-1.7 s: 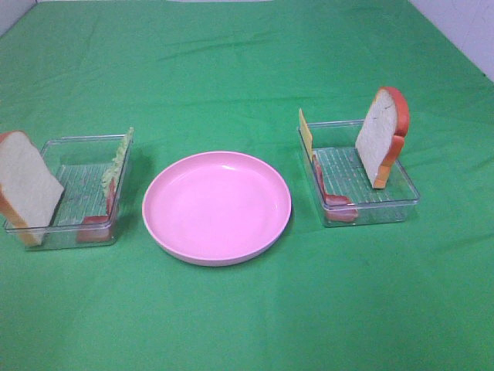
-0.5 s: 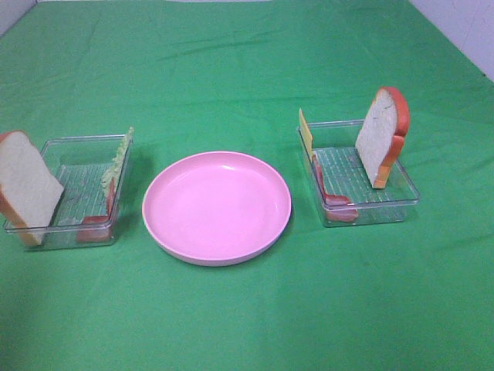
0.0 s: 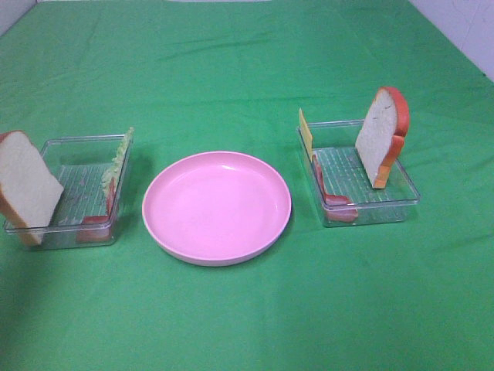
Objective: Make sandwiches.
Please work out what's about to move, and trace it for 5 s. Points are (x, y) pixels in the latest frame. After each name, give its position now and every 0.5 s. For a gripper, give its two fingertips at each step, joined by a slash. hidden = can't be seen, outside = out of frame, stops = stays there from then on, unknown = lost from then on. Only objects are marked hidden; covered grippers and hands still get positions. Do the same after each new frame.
white bread slice: (25, 188) (25, 188) (25, 188) (25, 188) (25, 188) (25, 188) (25, 186) (20, 158) (17, 83) (84, 98) (162, 129)
left gripper: outside outside (0, 169)/(39, 174) (1, 171)/(43, 176) (8, 173)/(26, 174) (13, 169)/(25, 169) (12, 169)/(22, 169) (3, 140)/(13, 140) outside outside outside

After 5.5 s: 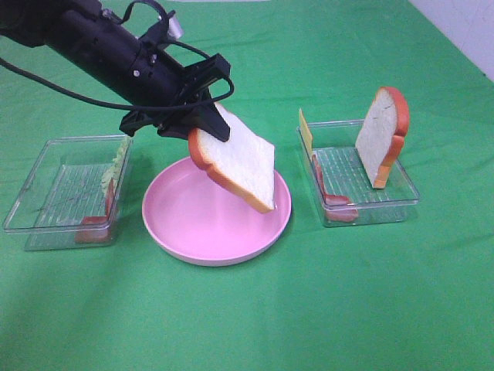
white bread slice: (234, 158) (237, 166) (240, 175) (241, 180) (239, 180) (234, 187) (222, 198) (210, 209) stops
left gripper: (215, 147)/(227, 141) (217, 156)/(230, 150) (220, 165)/(232, 159) (221, 171)/(233, 165) (219, 170)/(231, 164) (209, 174)/(232, 165) (176, 176)/(216, 166) (130, 170)/(185, 167) (96, 129)/(154, 137) (89, 126)/(146, 137) (100, 147)/(154, 158)

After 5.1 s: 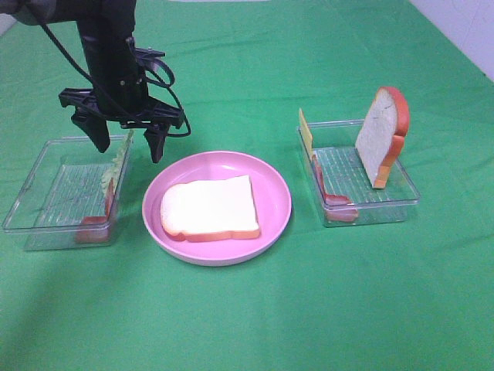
green lettuce leaf: (117, 166) (116, 167) (120, 143) (150, 119) (214, 116) (233, 157) (246, 194) (226, 196) (216, 199) stops
left gripper: (103, 152)/(156, 163) (121, 156)/(134, 159) (121, 132)/(129, 135) (145, 108)/(151, 110) (206, 103)/(212, 103) (226, 143)/(232, 144) (239, 179)/(245, 179) (207, 181)/(218, 182) (184, 177)/(223, 182) (150, 113)/(220, 119) (49, 141)/(141, 148)

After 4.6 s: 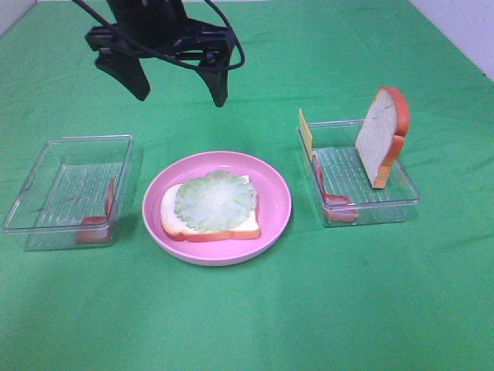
bacon strip: (103, 215) (103, 215) (103, 215) (103, 215) (103, 215) (103, 215) (103, 215) (101, 215) (98, 214) (109, 164) (194, 138)
left gripper: (143, 100)/(219, 107) (53, 150)/(144, 156) (71, 194)/(156, 194) (75, 202)/(150, 204) (83, 207)/(143, 209) (87, 207)/(139, 209) (103, 207)/(121, 209) (106, 209)/(114, 210) (103, 206)/(110, 207) (101, 150)/(108, 151) (185, 123)/(192, 122)

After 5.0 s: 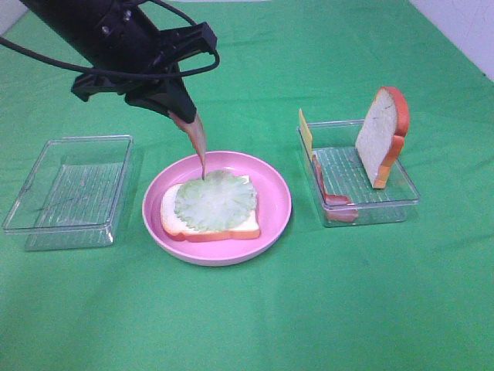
bacon strip: (194, 138) (239, 157) (269, 170) (242, 192) (224, 199) (223, 204) stops
left gripper: (185, 123)/(192, 122) (230, 144)/(237, 142) (262, 159)/(269, 158) (231, 180)/(238, 178) (193, 184)/(205, 185) (174, 178)/(216, 184) (134, 145)/(203, 155) (40, 108)/(84, 116) outside outside outside

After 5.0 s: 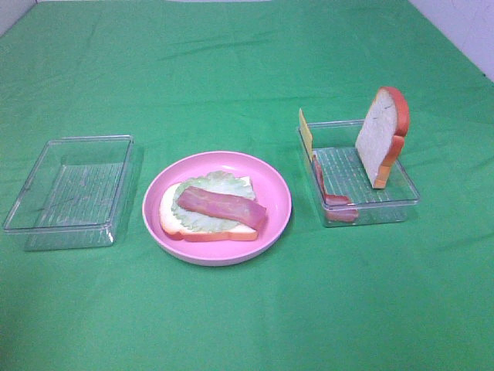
right gripper: outside outside outside outside outside outside (385, 129)/(455, 142) (298, 133)/(362, 136) (289, 159)/(349, 158) (288, 182)/(345, 178) (296, 185)/(338, 182)

